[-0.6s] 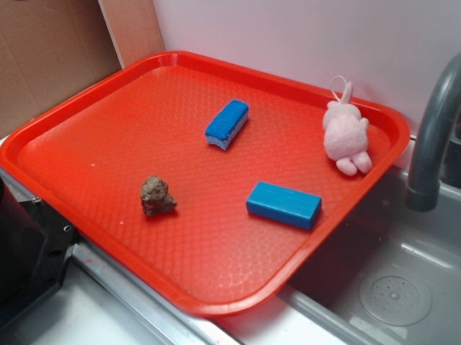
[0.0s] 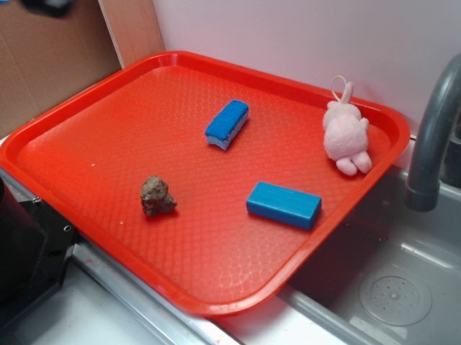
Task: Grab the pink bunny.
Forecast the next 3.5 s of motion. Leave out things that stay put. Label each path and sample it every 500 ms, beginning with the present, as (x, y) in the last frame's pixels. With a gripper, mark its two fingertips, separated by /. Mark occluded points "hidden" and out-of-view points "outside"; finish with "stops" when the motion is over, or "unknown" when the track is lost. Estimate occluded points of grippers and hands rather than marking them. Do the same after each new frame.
pink plush bunny: (346, 134) (346, 134) (346, 134) (346, 134) (342, 135) (332, 137) (277, 119) (153, 73)
robot's right gripper: (21, 7)/(65, 19) (75, 35)/(132, 13) (94, 46)/(151, 27) (202, 78)/(259, 70) (285, 95)/(344, 90) (320, 129)/(376, 130) (304, 132)/(345, 135) (163, 66)/(200, 62)

